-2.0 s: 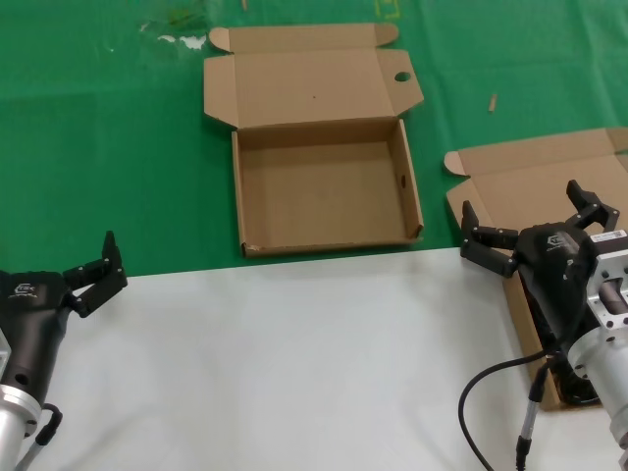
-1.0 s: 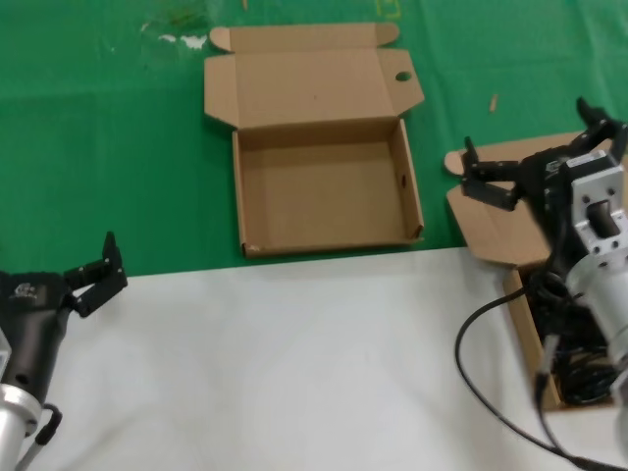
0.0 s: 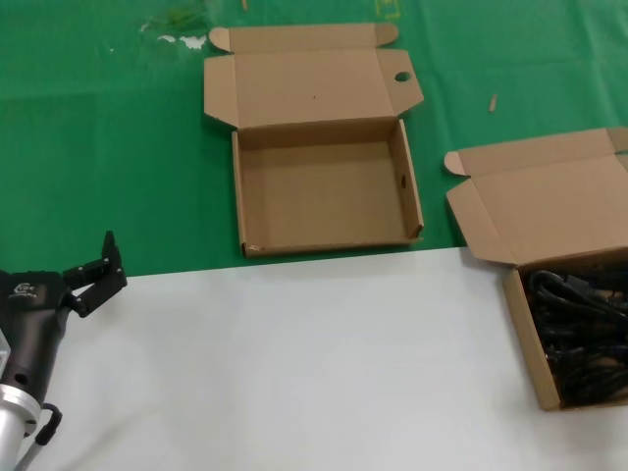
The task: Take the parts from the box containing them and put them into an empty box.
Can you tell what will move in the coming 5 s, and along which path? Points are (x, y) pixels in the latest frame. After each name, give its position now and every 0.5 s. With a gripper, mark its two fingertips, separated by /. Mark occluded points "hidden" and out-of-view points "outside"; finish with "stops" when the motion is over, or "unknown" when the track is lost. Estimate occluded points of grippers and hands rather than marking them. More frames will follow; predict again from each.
bundled black power cable: (601, 301) (601, 301) (601, 301) (601, 301) (600, 299) (565, 272) (482, 212) (388, 162) (316, 157) stops
robot's right gripper: outside outside (604, 345)/outside (604, 337)/(620, 271) (602, 321)/(610, 290) (603, 302)/(608, 285) (587, 241)/(592, 223) (383, 173)/(385, 157) (318, 169)/(317, 154) (319, 174)/(317, 150) (322, 189)/(320, 137)

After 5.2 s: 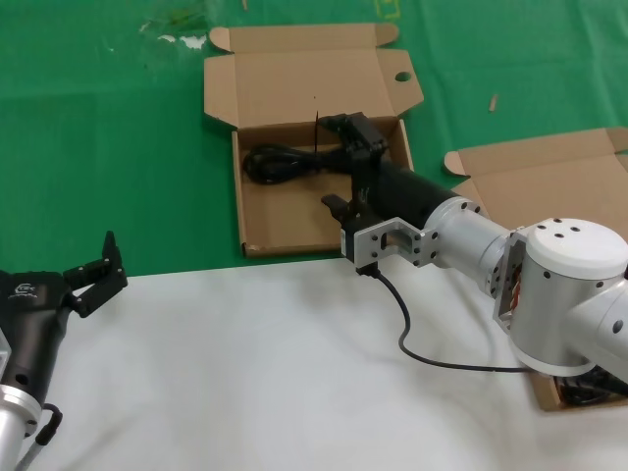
robot's right gripper: (323, 193)/(321, 134) (328, 206)/(325, 125) (329, 210)/(326, 122) (306, 211)/(328, 119) (303, 204)/(355, 117) (329, 194)/(407, 125) (385, 192)/(479, 147) (457, 203)/(557, 182) (464, 204)/(565, 186) stops

